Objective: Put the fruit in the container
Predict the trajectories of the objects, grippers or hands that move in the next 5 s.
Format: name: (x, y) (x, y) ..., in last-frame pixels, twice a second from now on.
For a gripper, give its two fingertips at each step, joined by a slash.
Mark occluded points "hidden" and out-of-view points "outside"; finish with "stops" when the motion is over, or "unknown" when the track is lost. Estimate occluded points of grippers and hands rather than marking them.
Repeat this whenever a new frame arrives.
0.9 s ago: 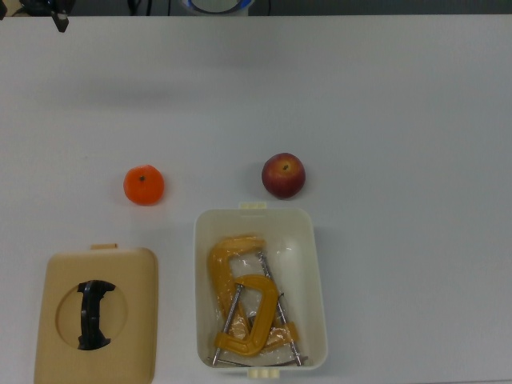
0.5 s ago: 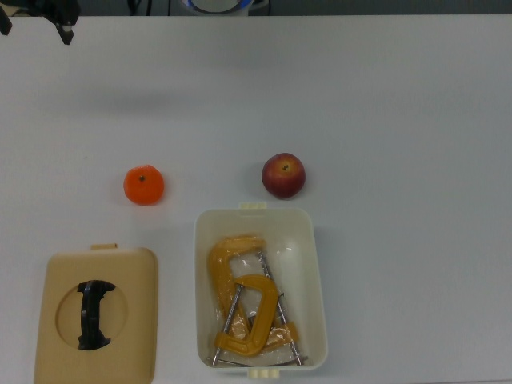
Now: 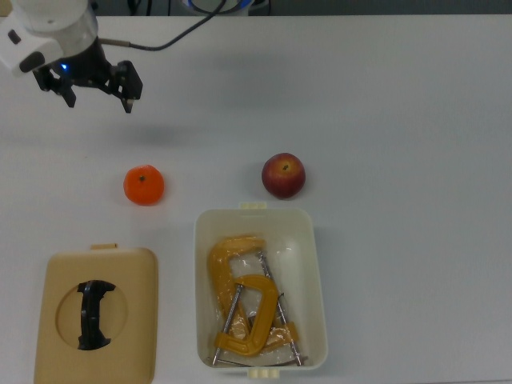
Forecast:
orange mandarin: (144, 185) (144, 185) (144, 185) (142, 185) (127, 176) (180, 202) (222, 231) (224, 256) (224, 262) stops
gripper: (76, 103)/(128, 108) (103, 160)/(151, 169) (125, 177)/(171, 189) (132, 182)/(167, 193) (112, 169)/(150, 184) (164, 190)/(199, 209) (209, 217)/(244, 240) (216, 204)/(262, 232) (237, 166)/(288, 178) (268, 158)/(314, 164) (268, 172)/(312, 178)

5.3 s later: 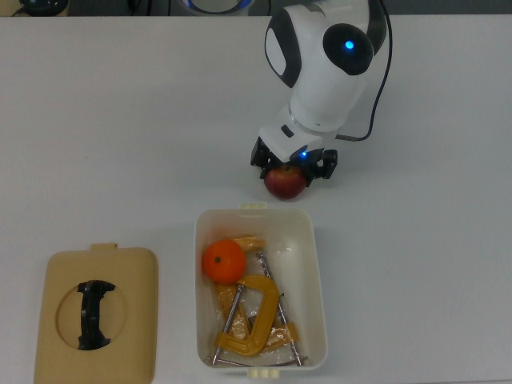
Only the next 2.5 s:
red apple: (286, 177) (282, 170) (248, 193) (263, 265) (281, 271) (282, 250)
gripper: (268, 177)/(308, 184) (261, 167)/(308, 180) (229, 189)/(275, 209) (226, 216)/(270, 244) (207, 153)/(260, 168) (147, 85)/(206, 87)

